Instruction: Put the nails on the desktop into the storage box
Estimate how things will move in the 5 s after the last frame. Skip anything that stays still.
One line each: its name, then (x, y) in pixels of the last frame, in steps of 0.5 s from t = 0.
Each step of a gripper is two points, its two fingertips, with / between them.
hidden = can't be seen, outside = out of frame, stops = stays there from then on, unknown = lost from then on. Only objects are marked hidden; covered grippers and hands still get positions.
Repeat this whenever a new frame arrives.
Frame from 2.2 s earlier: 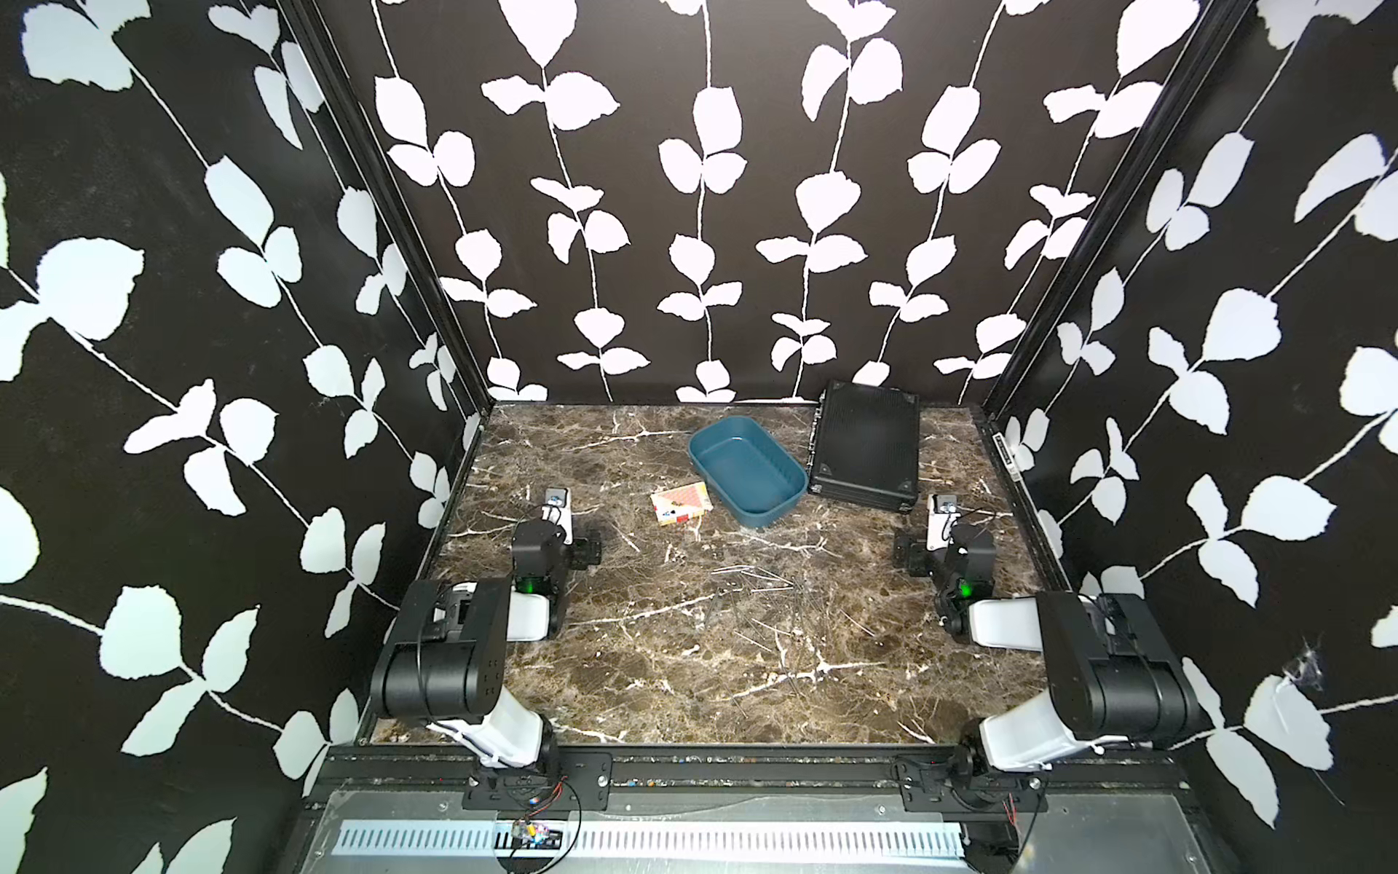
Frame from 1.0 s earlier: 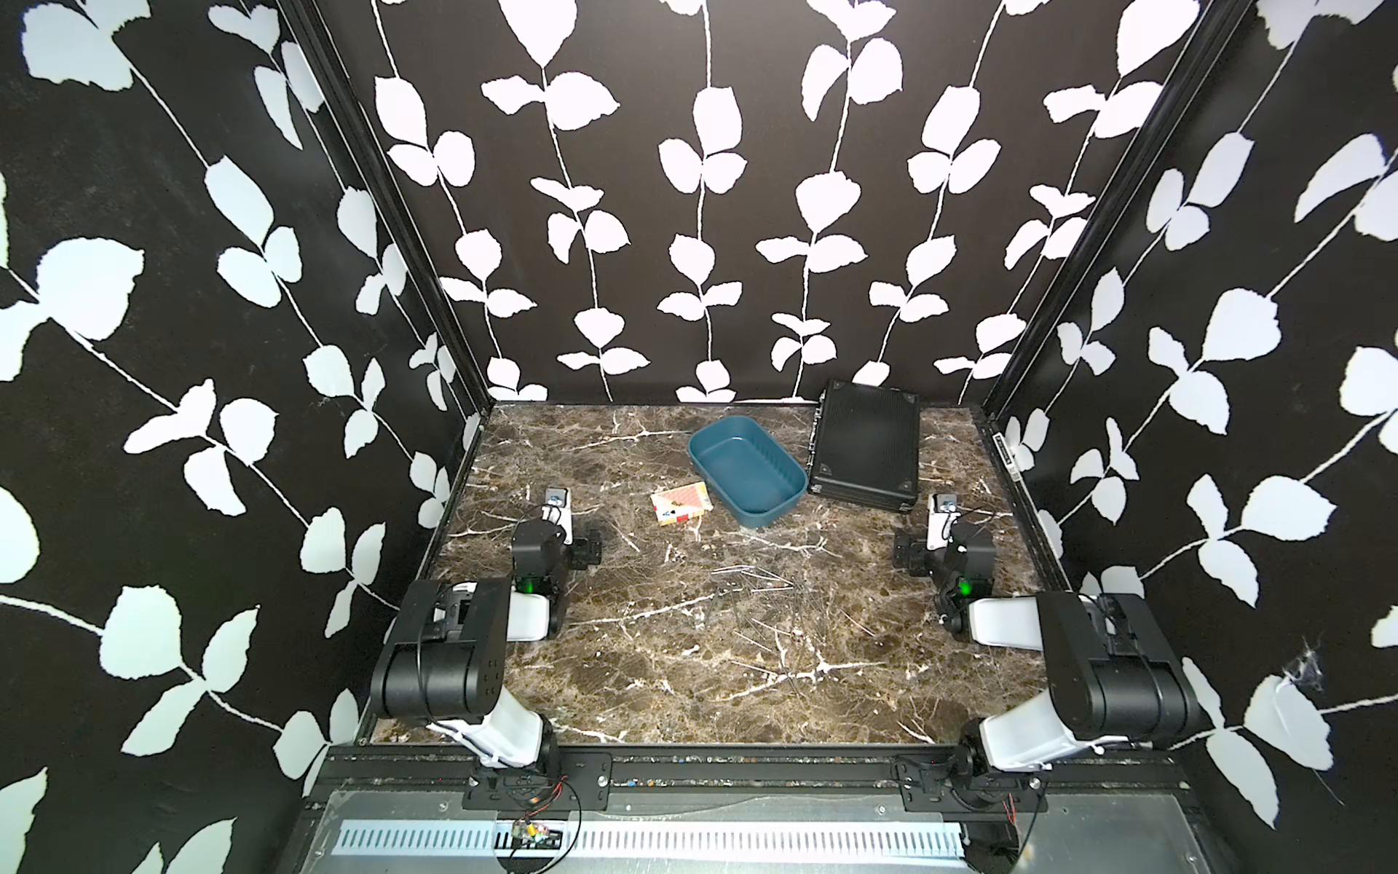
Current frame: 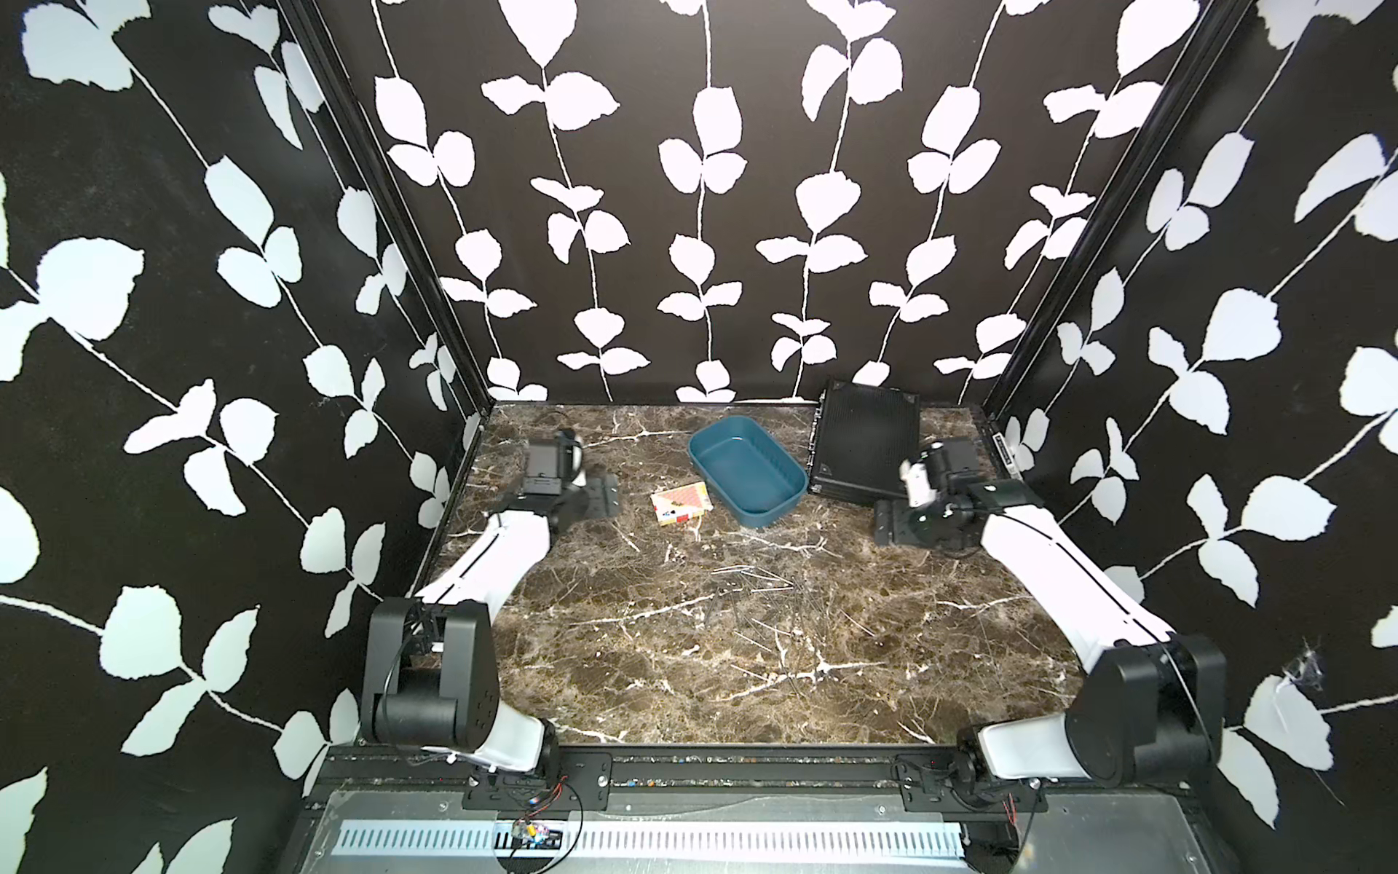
thin metal nail: (847, 625) (847, 625) (847, 625) (847, 625) (847, 625) (839, 595) (815, 522) (782, 492) (760, 485) stops
robot's left gripper: (566, 496)/(616, 490) (643, 558)/(692, 561) (664, 577)/(713, 586) (658, 579)/(708, 589) (654, 577)/(705, 587) (660, 563)/(711, 573) (677, 522)/(721, 519) (676, 515)/(717, 509) (648, 526)/(693, 518) (638, 535)/(685, 529) (640, 538)/(686, 535)
robot's right gripper: (870, 526)/(918, 532) (850, 598)/(882, 594) (848, 629)/(874, 624) (846, 633)/(868, 629) (854, 631)/(854, 631) (847, 610)/(847, 610) (812, 518)/(812, 518) (769, 475)/(769, 475) (756, 478)/(756, 478) (750, 489)/(756, 493) (761, 462)/(775, 469)

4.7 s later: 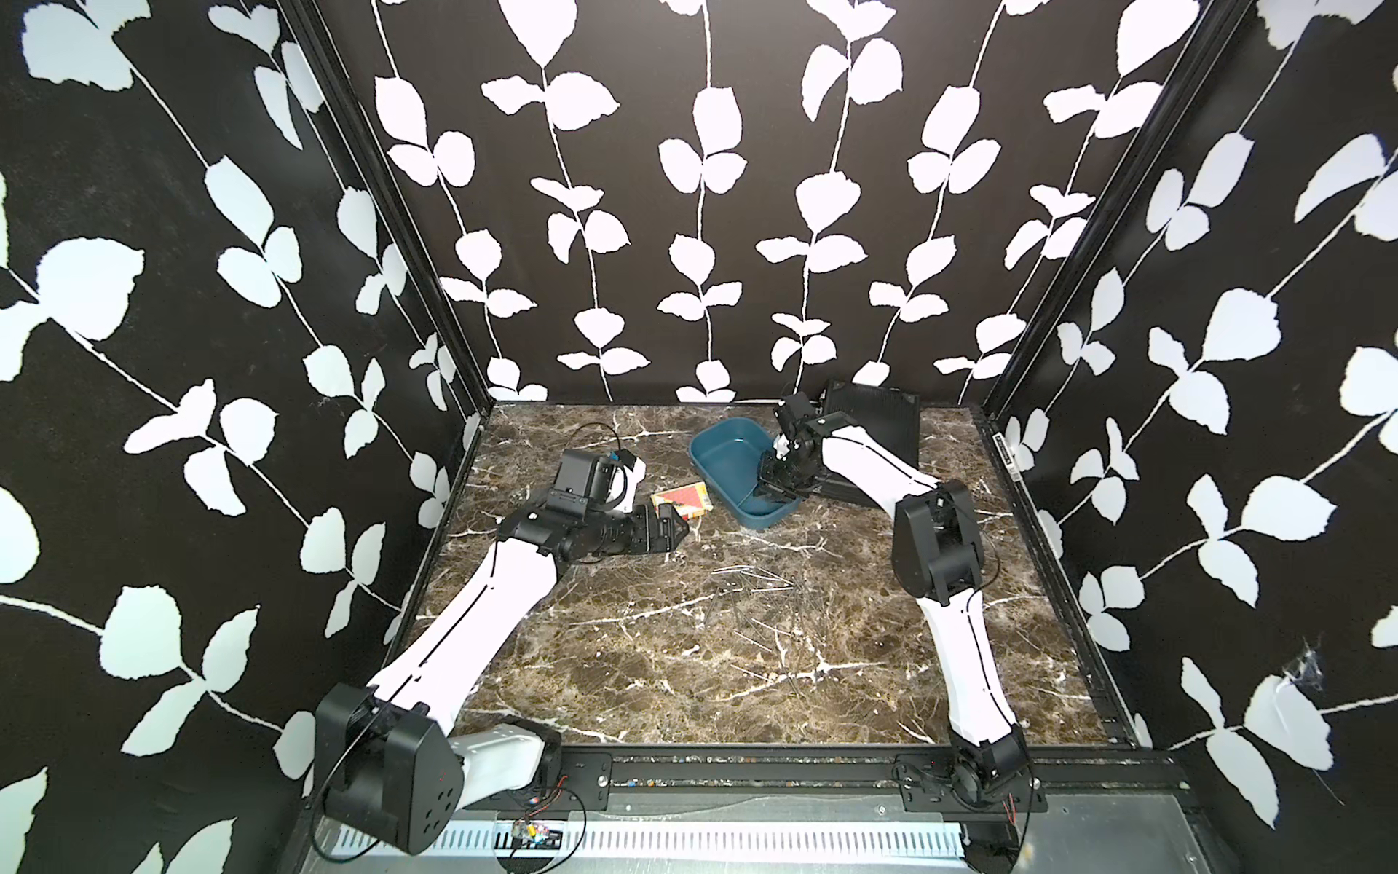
thin metal nail: (745, 677) (745, 677) (745, 677) (745, 677) (745, 677) (745, 650) (746, 583) (747, 516) (750, 491) stops
robot's left gripper: (639, 534)/(686, 529) (654, 550)/(700, 553) (658, 602)/(703, 607) (636, 617)/(685, 614) (619, 630)/(669, 621) (618, 630)/(668, 621) (614, 608)/(663, 596) (641, 546)/(685, 538) (646, 546)/(690, 544) stops
robot's right gripper: (751, 488)/(761, 493) (784, 486)/(800, 492) (779, 608)/(796, 602) (748, 668)/(761, 653) (751, 675)/(764, 658) (751, 674)/(751, 674) (755, 641)/(755, 641) (751, 510)/(751, 510) (736, 477)/(736, 477) (754, 482)/(754, 482) (757, 487)/(762, 491)

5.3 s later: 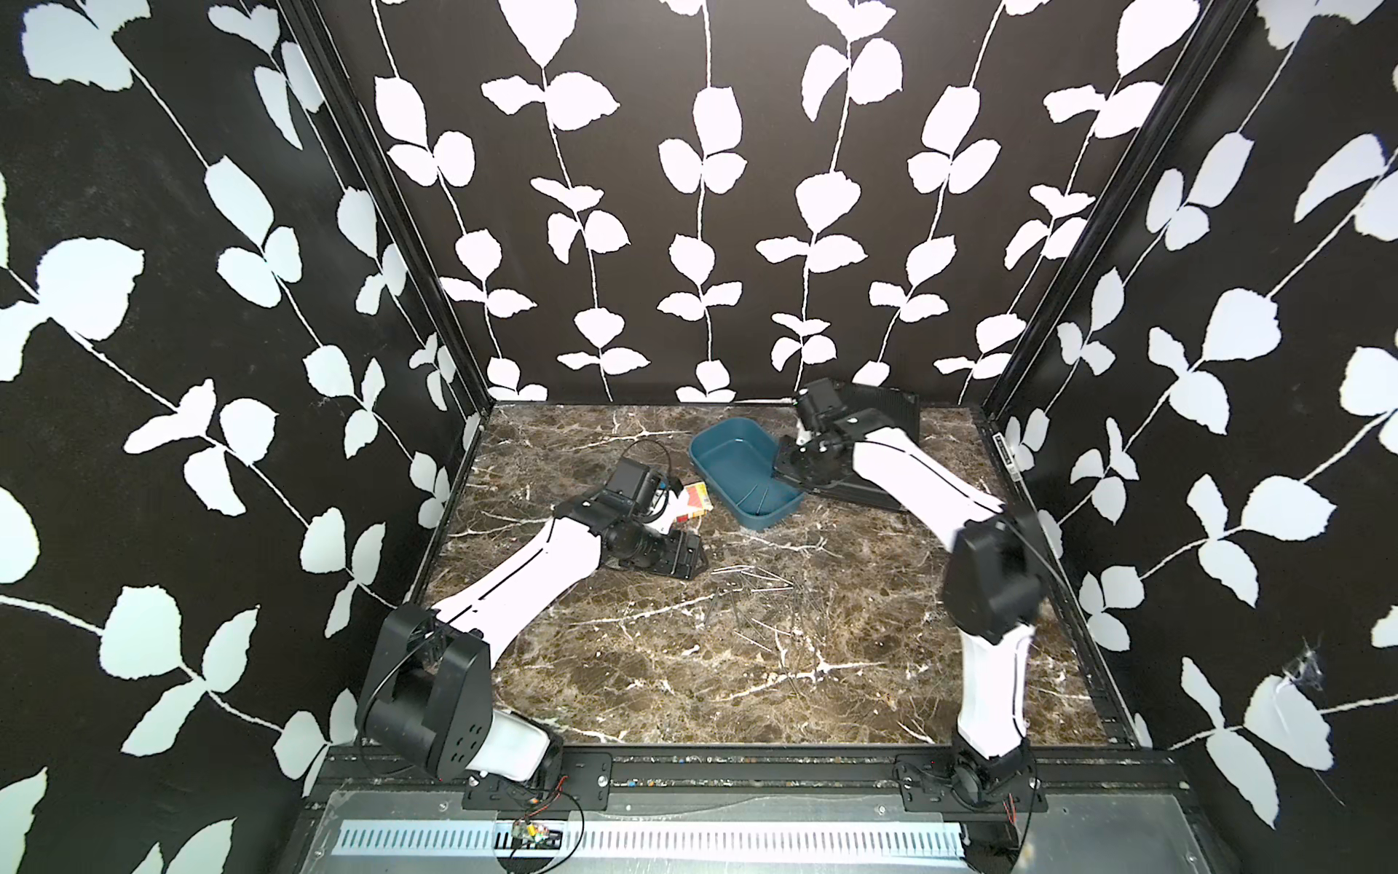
thin metal nail: (797, 586) (797, 586) (797, 586) (797, 586) (797, 586) (793, 525) (774, 487) (761, 490) stops
robot's right gripper: (770, 470)/(780, 476) (824, 596)/(839, 598) (813, 601)/(827, 600) (804, 591)/(815, 590) (807, 590)/(807, 590) (810, 523)/(810, 523) (765, 476)/(765, 476) (764, 487)/(768, 492) (790, 472)/(800, 477) (799, 587)/(810, 586) (795, 597)/(805, 595)

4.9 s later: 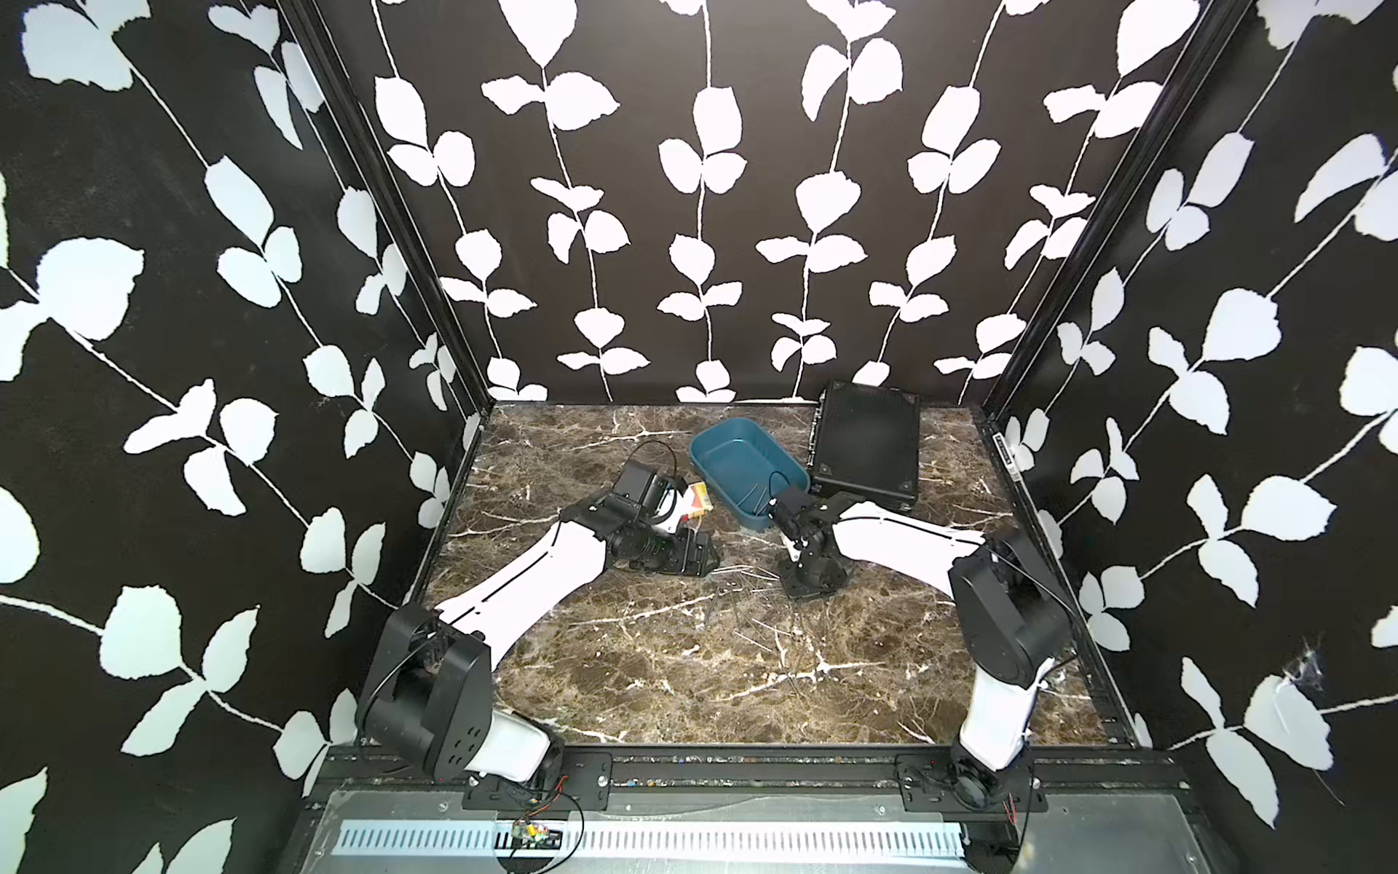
thin metal nail: (791, 601) (791, 601) (793, 597) (793, 570) (758, 513) (746, 500) (743, 483) (745, 464) (752, 471) (761, 481) (761, 491)
robot's left gripper: (677, 562)/(718, 564) (676, 564)/(716, 566) (675, 564)/(716, 567) (687, 543)/(725, 539) (734, 498)/(756, 487) (743, 489)/(758, 481) (752, 484)/(754, 483) (758, 450)/(759, 450) (762, 481)/(762, 481) (762, 477)/(772, 477) (758, 473)/(774, 472)
robot's right gripper: (795, 597)/(805, 595) (798, 602)/(807, 600) (801, 600)/(801, 600) (805, 563)/(805, 563) (755, 507)/(755, 507) (740, 499)/(740, 499) (737, 500)/(737, 500) (783, 480)/(799, 489) (817, 511)/(836, 520) (821, 523)/(842, 533) (813, 529)/(835, 537)

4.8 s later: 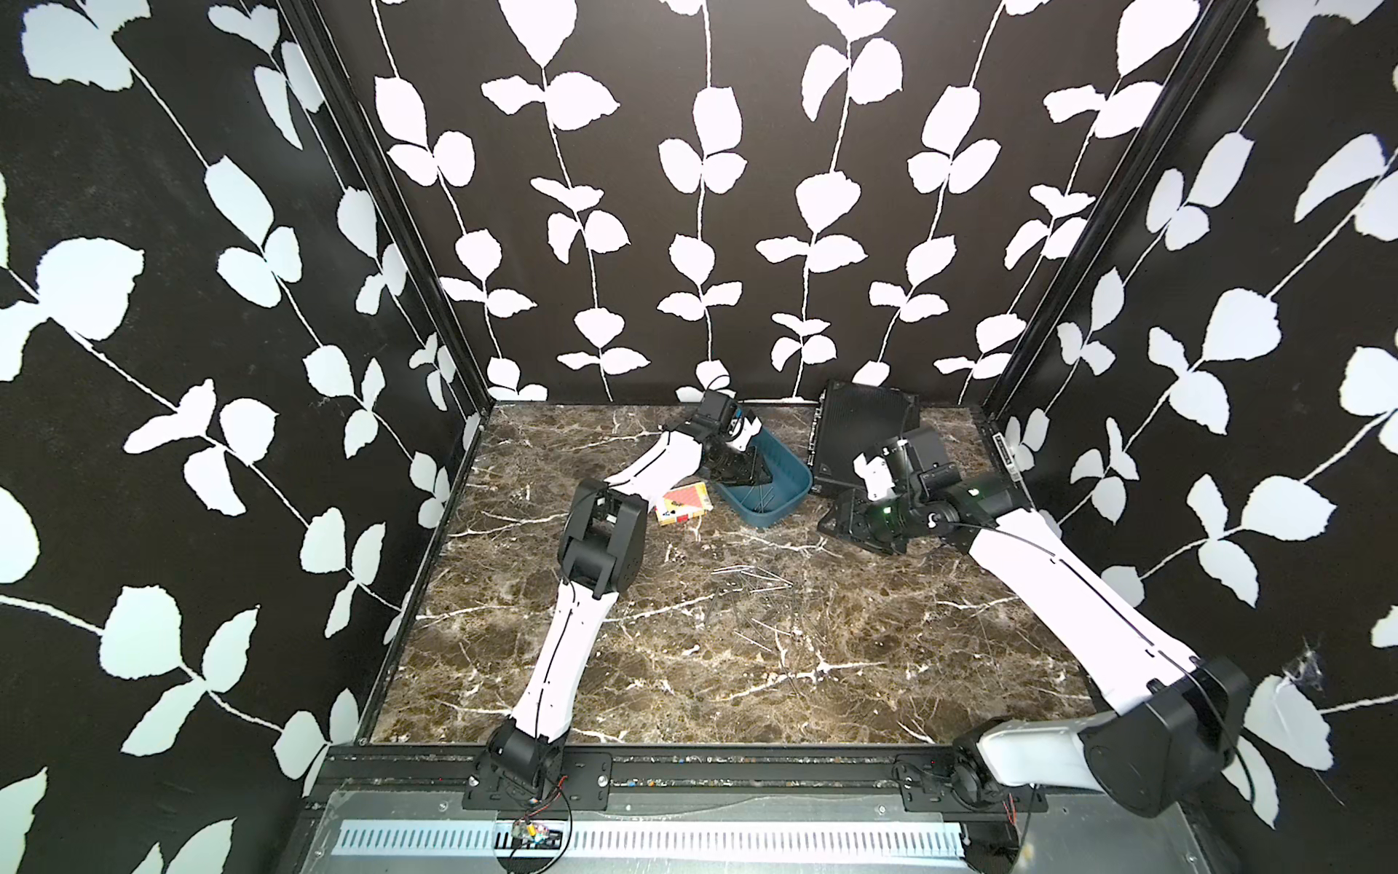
thin metal nail: (800, 634) (800, 634) (800, 634) (800, 634) (800, 634) (800, 634) (814, 607) (823, 549) (801, 514) (772, 494) (760, 484)
robot's left gripper: (759, 479)/(773, 479) (745, 450)/(765, 450) (689, 554)/(714, 554) (679, 564)/(705, 564) (680, 564)/(706, 564) (679, 567)/(705, 567) (685, 560)/(711, 560) (702, 540)/(726, 537) (748, 474)/(761, 464) (759, 466)/(769, 456) (765, 472)/(772, 464)
robot's right gripper: (816, 525)/(837, 535) (802, 553)/(825, 556) (794, 601)/(814, 600) (810, 627)/(826, 623) (806, 637)/(821, 632) (808, 635)/(813, 634) (819, 615)/(819, 615) (823, 554)/(823, 554) (787, 484)/(787, 484) (766, 491)/(766, 491) (758, 494)/(758, 494)

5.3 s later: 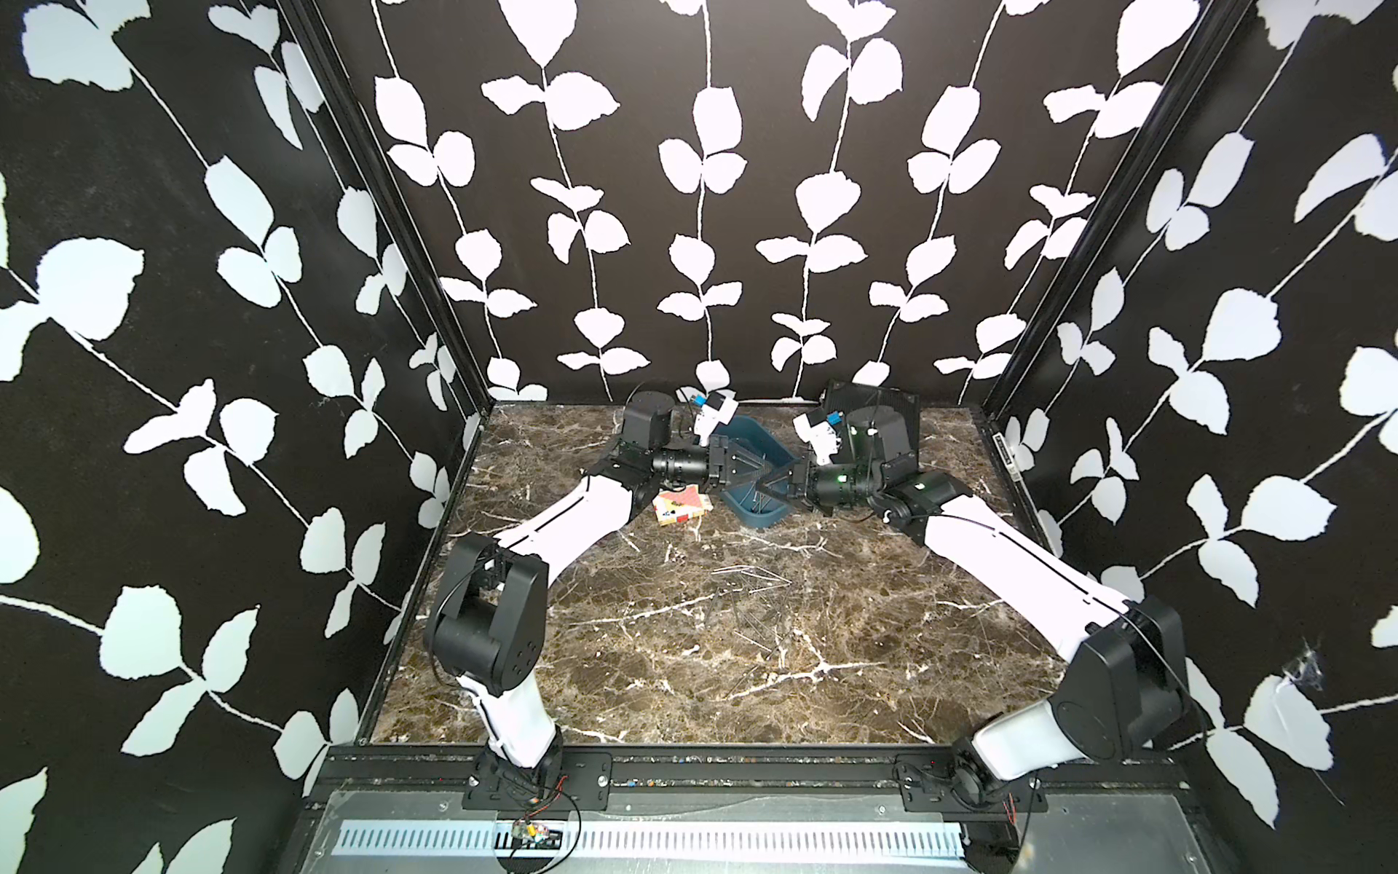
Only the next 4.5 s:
thin metal nail: (756, 481) (767, 454) (761, 463) (758, 482) (758, 494) stops
robot's left gripper: (770, 471)/(772, 469) (774, 453)/(775, 453) (766, 461)/(767, 461) (757, 470)/(769, 472) (745, 463)/(765, 465) (681, 558)/(704, 561) (706, 642)/(729, 656) (737, 658)/(758, 677) (740, 670)/(754, 683) (746, 676)/(747, 677)
robot's right gripper: (756, 487)/(756, 487) (772, 473)/(786, 482) (837, 491)/(857, 502) (841, 511)/(863, 523) (820, 528)/(842, 540) (772, 599)/(794, 597) (807, 583)/(827, 591) (811, 590)/(830, 599) stops

